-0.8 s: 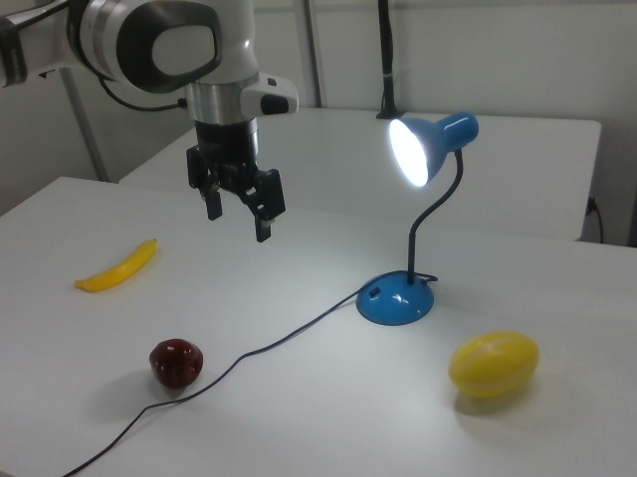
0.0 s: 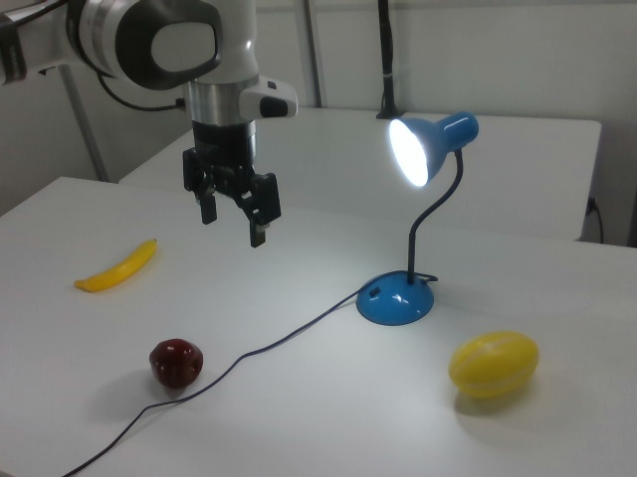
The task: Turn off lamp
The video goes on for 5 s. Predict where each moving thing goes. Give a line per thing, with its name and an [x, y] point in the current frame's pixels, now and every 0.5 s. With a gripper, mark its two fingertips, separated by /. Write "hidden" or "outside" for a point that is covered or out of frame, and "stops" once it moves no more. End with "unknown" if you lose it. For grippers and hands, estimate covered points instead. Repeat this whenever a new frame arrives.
robot gripper: [209, 222]/[257, 244] [213, 226]/[255, 247] [217, 229]/[254, 249] [252, 236]/[266, 244] [303, 244]/[307, 246] [343, 256]/[347, 258] [365, 272]/[369, 273] [376, 284]/[380, 285] [369, 289]/[373, 290] [362, 291]/[366, 293] [357, 288]/[361, 289]

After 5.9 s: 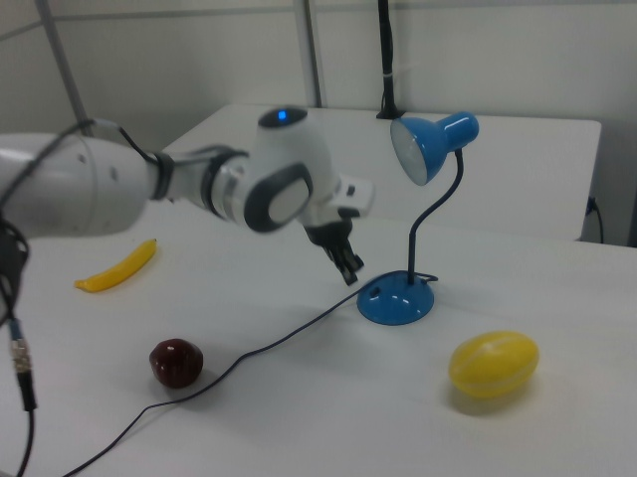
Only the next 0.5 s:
robot gripper: [348, 281]/[352, 283] [268, 250]/[272, 252]

